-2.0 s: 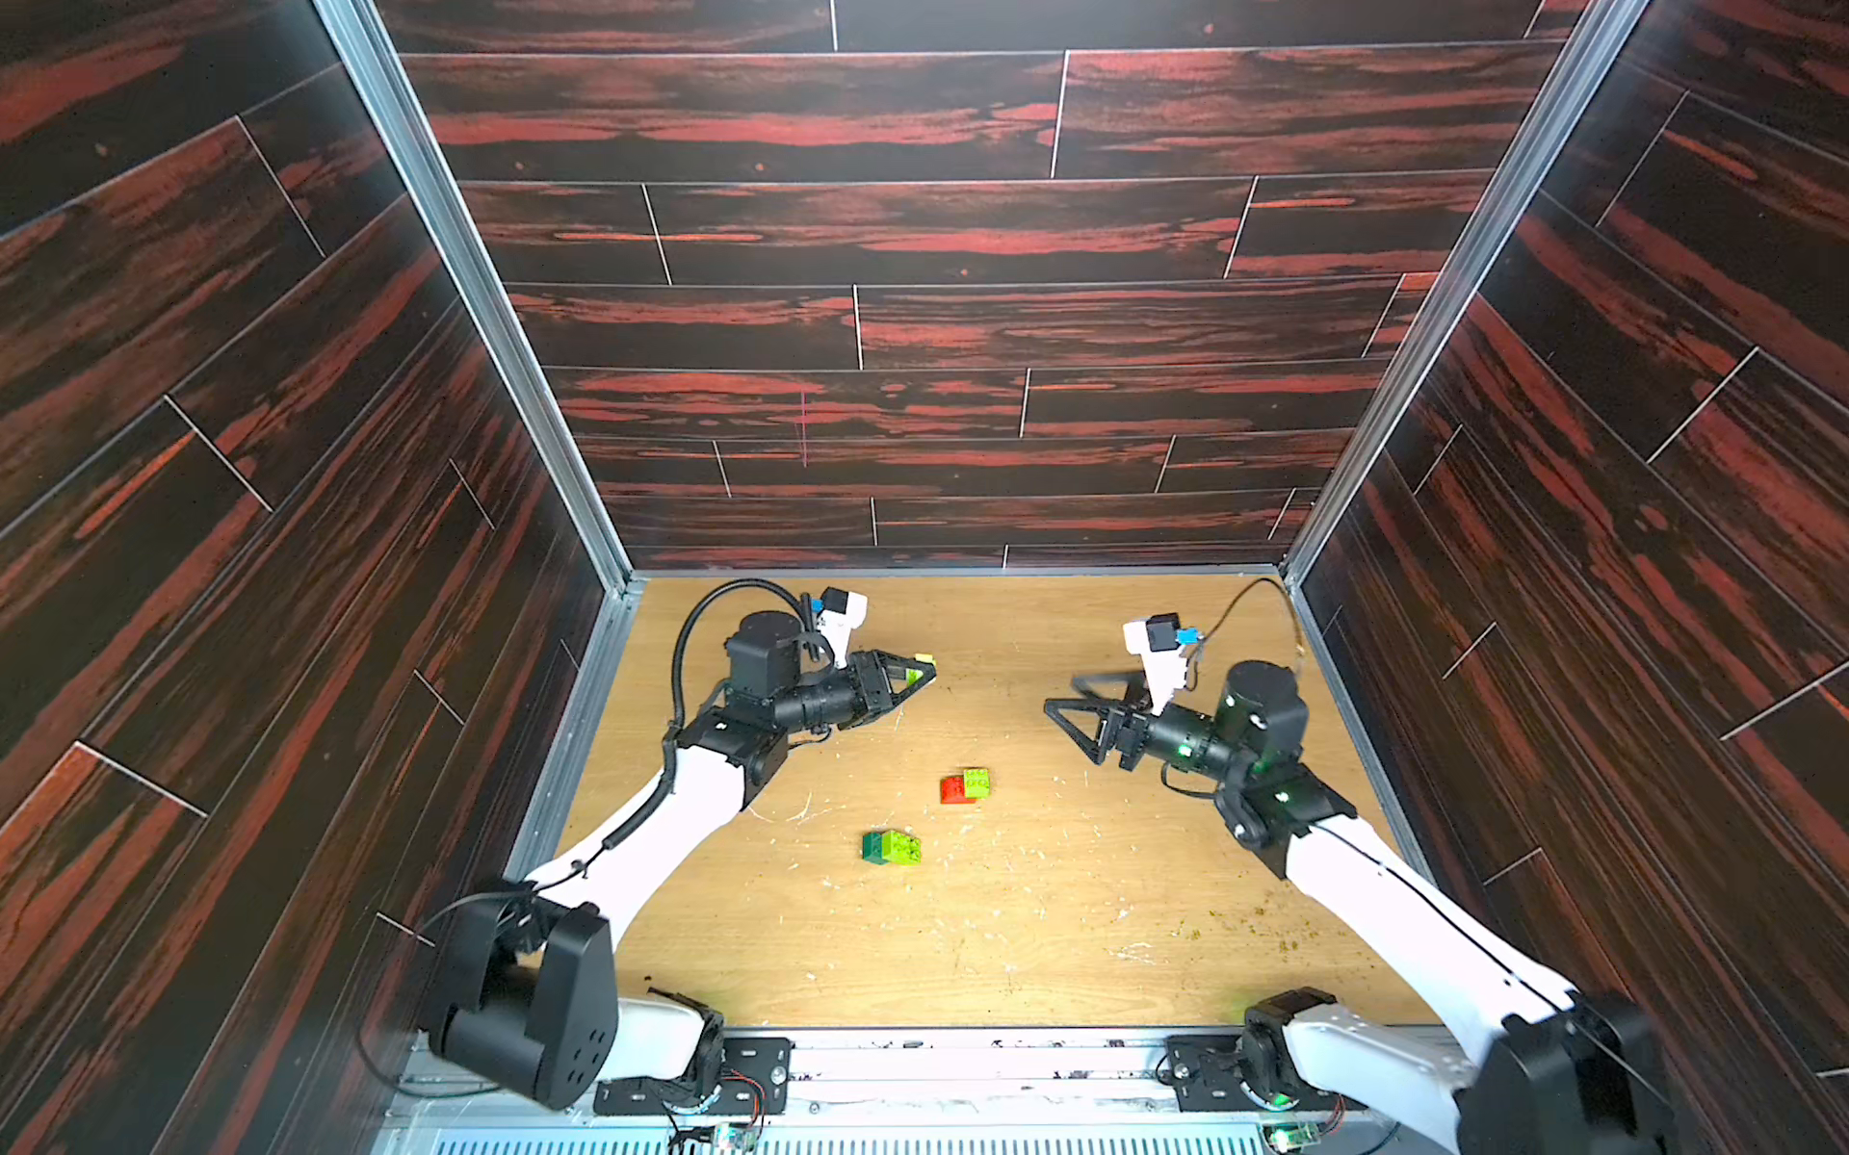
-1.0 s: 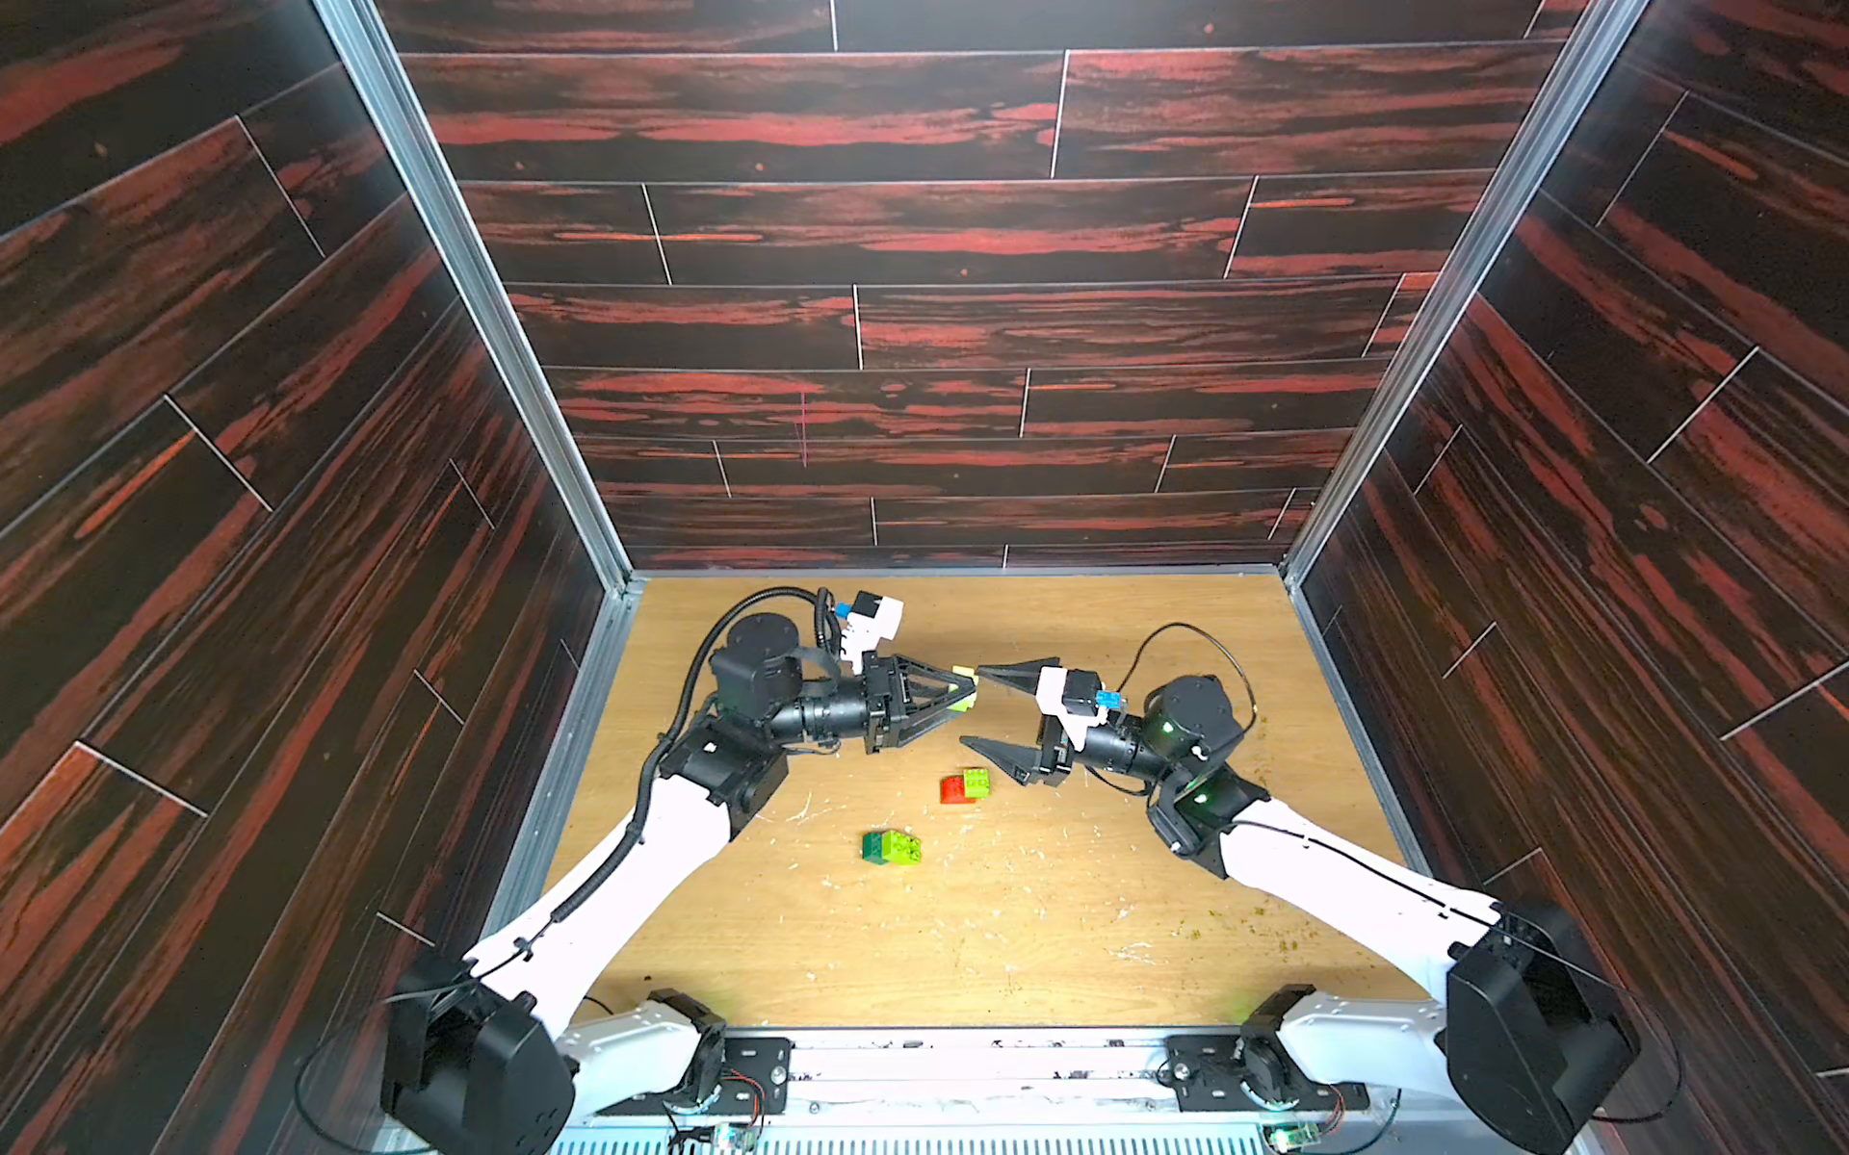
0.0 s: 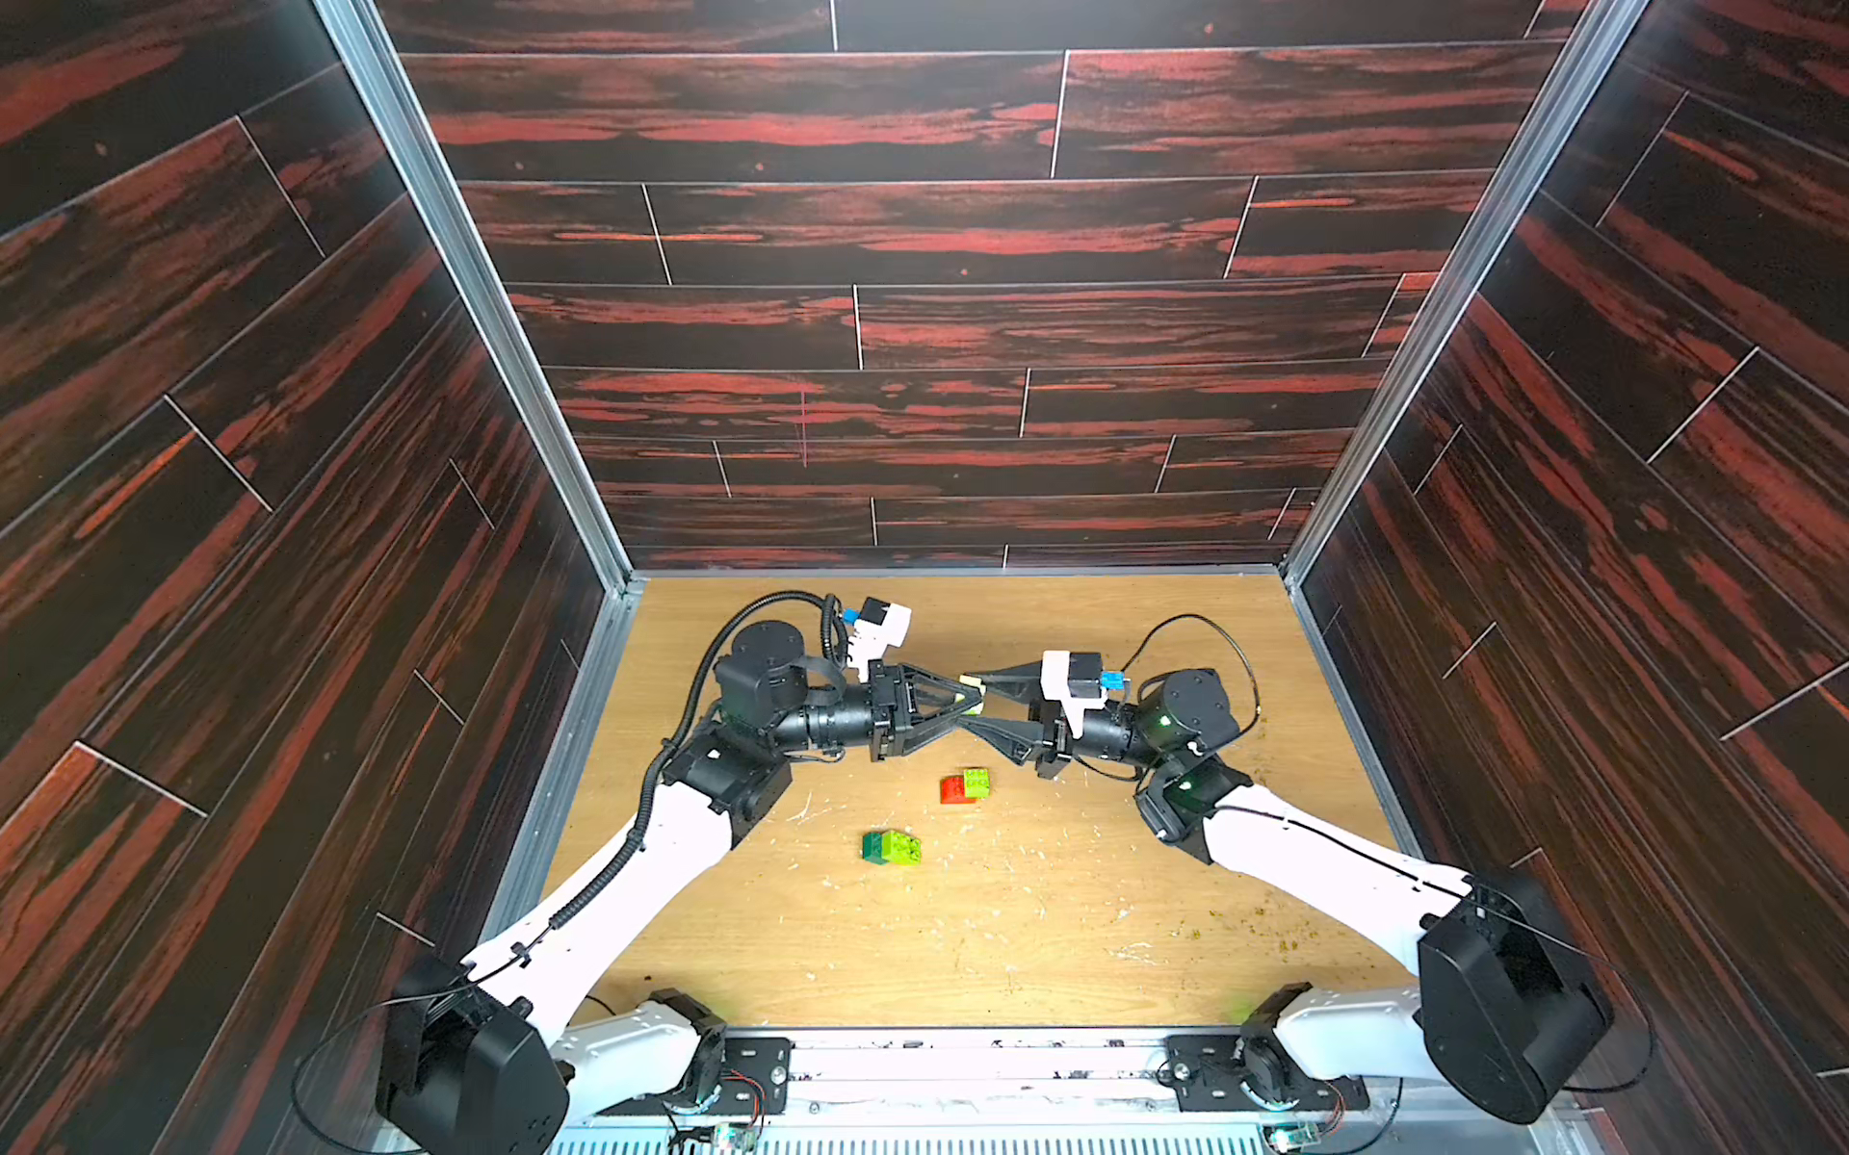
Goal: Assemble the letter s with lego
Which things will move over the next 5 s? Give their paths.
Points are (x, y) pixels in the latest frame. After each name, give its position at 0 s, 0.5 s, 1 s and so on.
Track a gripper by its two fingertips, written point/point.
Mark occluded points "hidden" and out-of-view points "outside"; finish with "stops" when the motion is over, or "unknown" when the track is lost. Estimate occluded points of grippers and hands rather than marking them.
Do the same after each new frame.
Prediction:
small lime lego brick: (971, 693) (968, 699) (959, 731) (965, 759) stops
left gripper: (985, 687)/(976, 705) (971, 696)/(962, 728) (855, 719)/(841, 748) (823, 754)/(812, 780) (835, 751)/(823, 777) (842, 756)/(828, 782) (846, 759)/(831, 785) (851, 764)/(834, 788) (855, 767)/(837, 791) (855, 784)/(838, 807) (868, 819)/(851, 839)
right gripper: (962, 676)/(959, 722) (959, 687)/(959, 722) (962, 722)/(951, 748) (974, 751)/(965, 771) (974, 762)/(971, 785) (971, 765)/(968, 788) (968, 765)/(966, 788) (966, 765)/(963, 788) (965, 765)/(962, 791) (964, 756)/(959, 781) (991, 742)/(976, 762)

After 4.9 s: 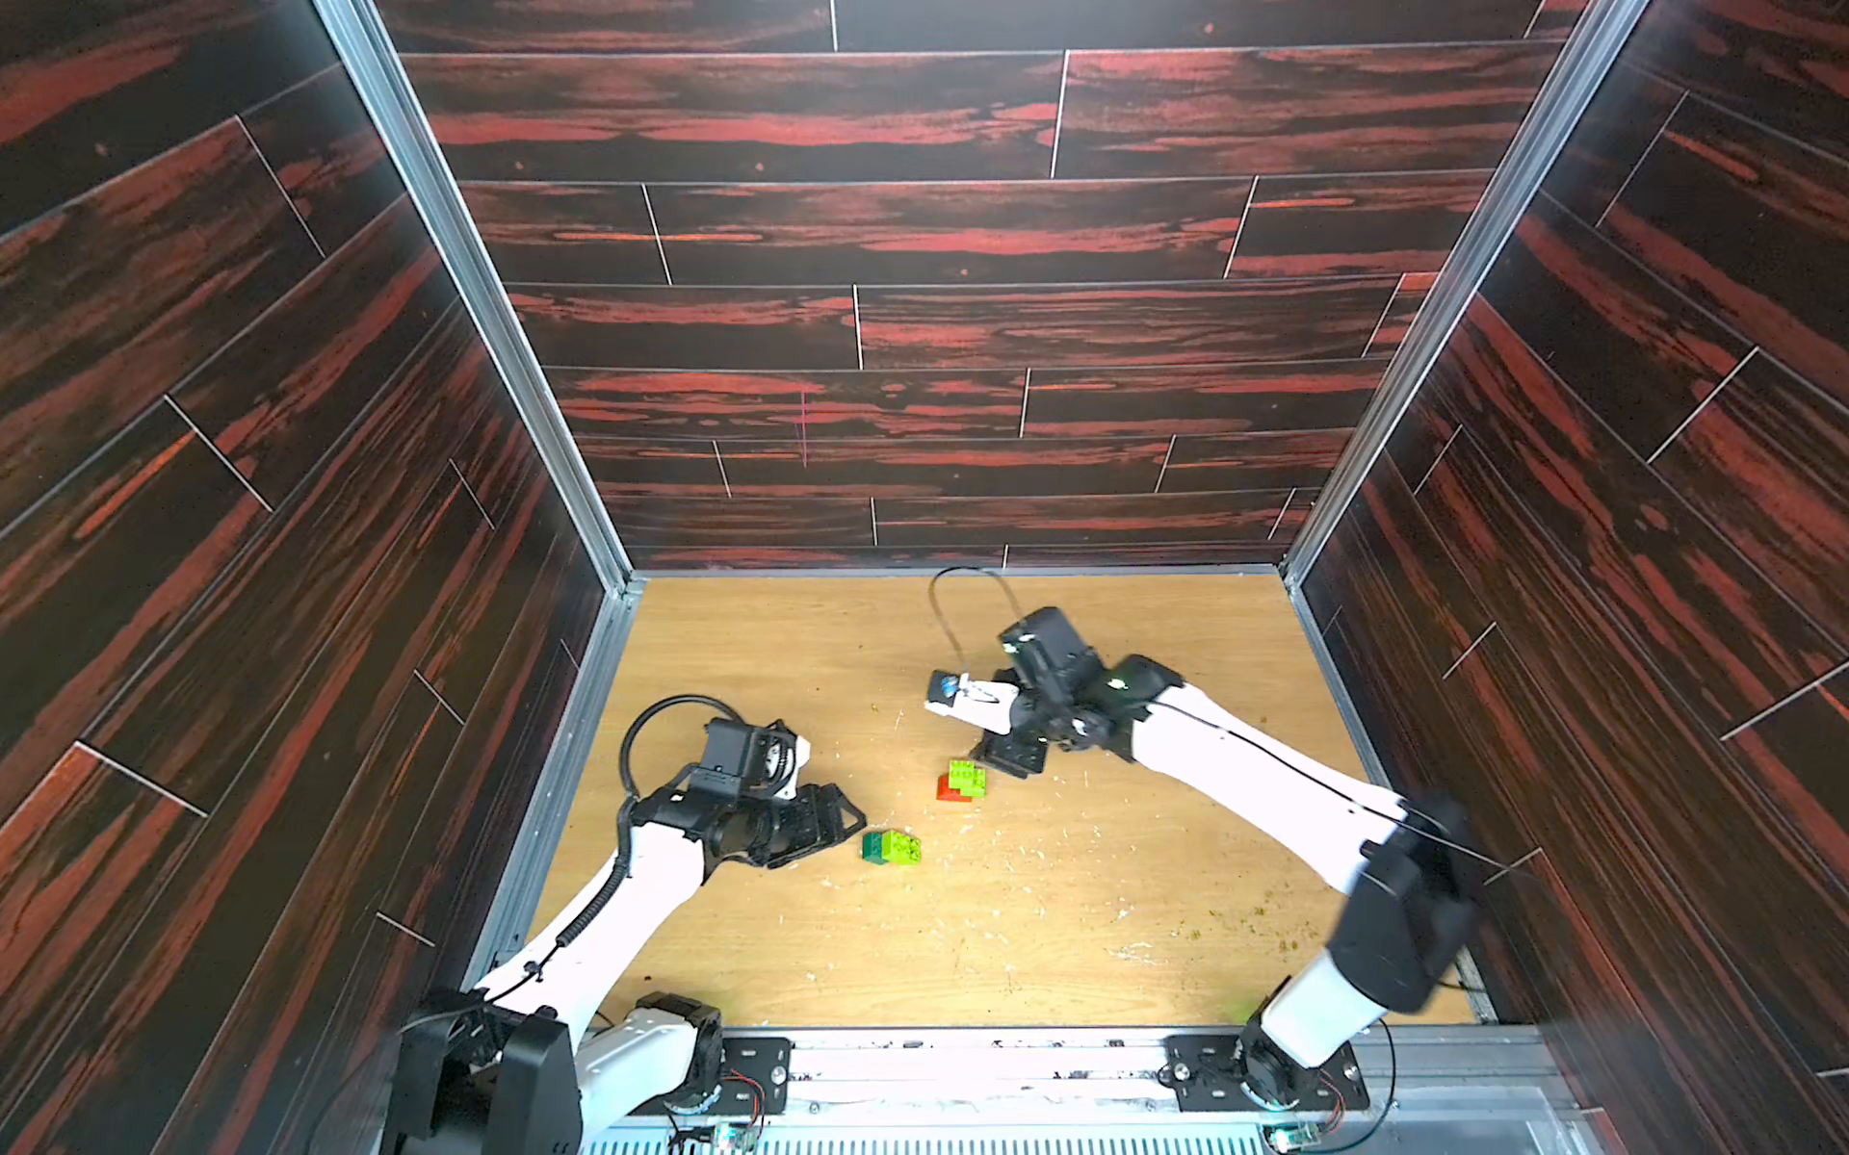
blue, green and lime lego piece: (890, 846) (890, 846) (890, 846) (892, 846) (891, 833) (890, 794) (935, 757) (957, 742) (959, 748) stops
left gripper: (867, 817)/(849, 837) (879, 829)/(864, 852) (881, 834)/(870, 858) (883, 834)/(874, 858) (881, 821)/(873, 845) (878, 786)/(870, 806) (922, 750)/(913, 769) (942, 737)/(934, 754) (948, 742)/(939, 760) stops
right gripper: (985, 739)/(971, 759) (1028, 763)/(1009, 779) (1043, 765)/(1020, 777) (1043, 765)/(1018, 777) (1042, 765)/(1017, 777) (1041, 762)/(1019, 774) (1014, 762)/(1001, 774) (984, 760)/(990, 780) stops

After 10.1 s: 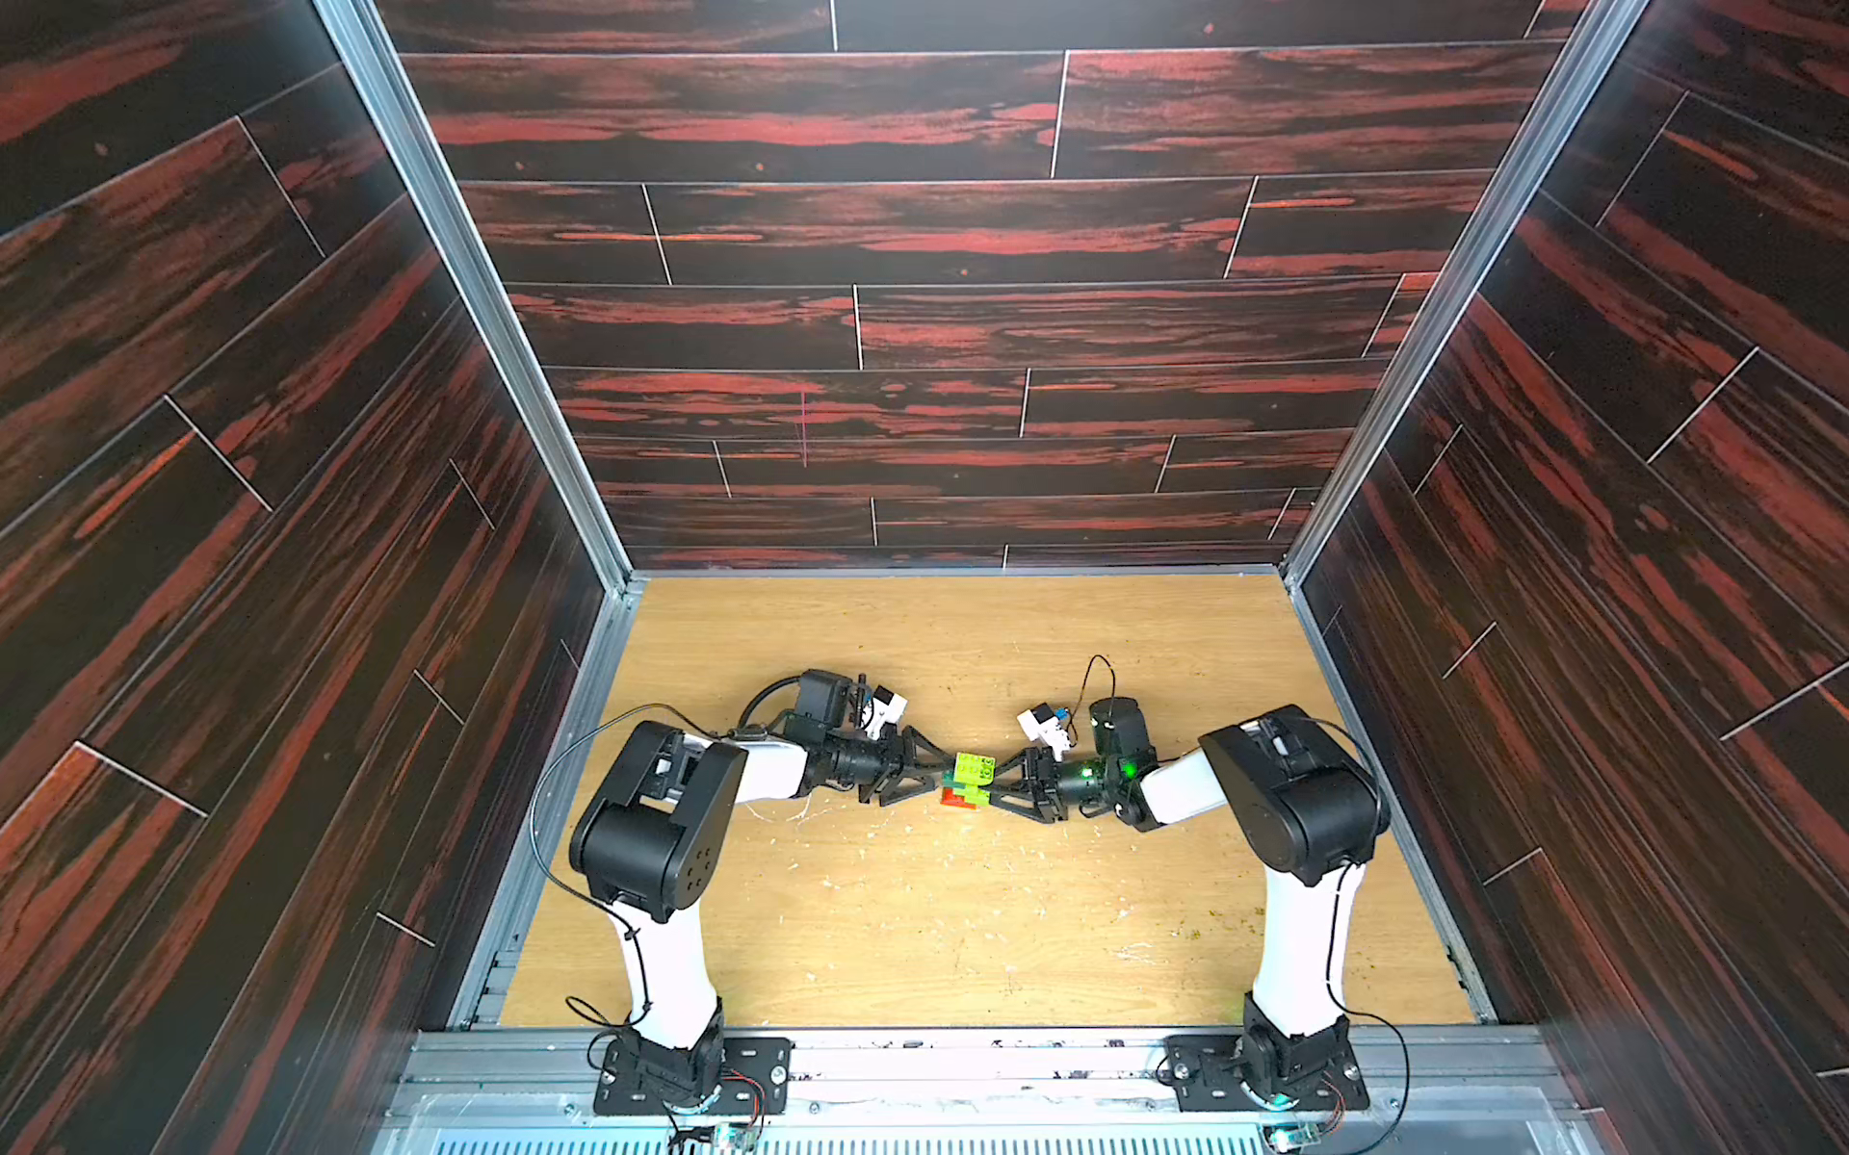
small lime lego brick: (968, 783) (968, 783) (968, 783) (968, 783) (968, 783) (964, 783) (950, 789) (937, 798) (931, 798) (942, 795) (948, 794)
red and lime lego piece: (965, 791) (968, 791) (968, 791) (968, 791) (968, 791) (964, 795) (948, 807) (932, 823) (928, 821) (939, 815) (945, 814)
blue, green and lime lego piece: (968, 771) (971, 768) (971, 768) (971, 768) (971, 768) (967, 768) (953, 770) (936, 777) (931, 775) (942, 772) (948, 771)
left gripper: (953, 757)/(942, 785) (951, 751)/(934, 777) (920, 739)/(897, 758) (900, 741)/(872, 756) (896, 748)/(867, 762) (896, 750)/(867, 764) (890, 751)/(862, 765) (880, 751)/(852, 765) (878, 751)/(849, 765) stops
right gripper: (988, 771)/(988, 803) (993, 776)/(1004, 795) (1019, 765)/(1009, 786) (1010, 759)/(994, 787) (983, 761)/(971, 794) (973, 764)/(962, 797) (957, 776)/(949, 802) (941, 787)/(935, 808) (937, 786)/(933, 806) (950, 774)/(945, 794) (979, 774)/(971, 791)

